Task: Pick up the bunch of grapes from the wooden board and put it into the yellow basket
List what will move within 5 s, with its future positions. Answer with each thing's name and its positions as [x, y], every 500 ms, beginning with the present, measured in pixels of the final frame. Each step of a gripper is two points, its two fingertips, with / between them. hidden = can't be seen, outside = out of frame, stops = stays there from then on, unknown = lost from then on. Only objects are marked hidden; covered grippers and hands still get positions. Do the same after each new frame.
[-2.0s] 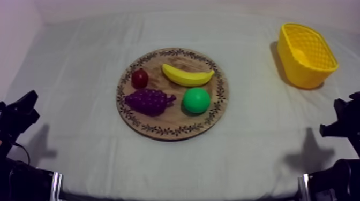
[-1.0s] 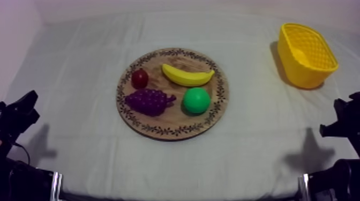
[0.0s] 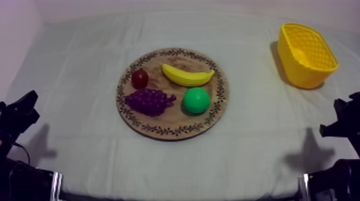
robot's right gripper: [340, 104]/[340, 104] [340, 104]/[340, 104] [340, 104]/[340, 104] [337, 101]/[337, 101] [339, 70]/[340, 69] [313, 11]/[313, 11] outside [192, 11]/[192, 11] [157, 51]/[159, 47] [147, 70]/[160, 41] [149, 84]/[162, 45]

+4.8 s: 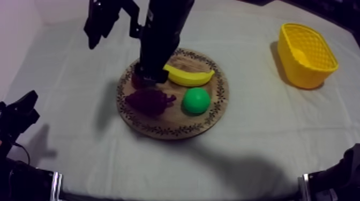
purple bunch of grapes: [150, 102] [150, 102] [149, 101] [149, 98] [156, 77] [193, 23] [272, 0] [322, 7] [321, 29] [315, 58] [300, 59]
robot's right gripper: [147, 79]/[162, 40] [146, 96]/[157, 58] [148, 108]/[156, 75] [151, 111]/[157, 85] [156, 95]/[162, 71] [190, 30]/[204, 9] outside [313, 3]/[334, 2] [310, 34]/[330, 33] [299, 42]/[323, 40] [311, 33]/[338, 31]

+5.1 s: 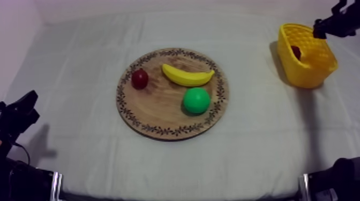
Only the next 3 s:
robot's right gripper: [317, 32]/[344, 31] [347, 48]/outside [349, 75]/outside [349, 93]/[351, 93] [340, 99]/[340, 99] [338, 103]/[338, 103] unknown

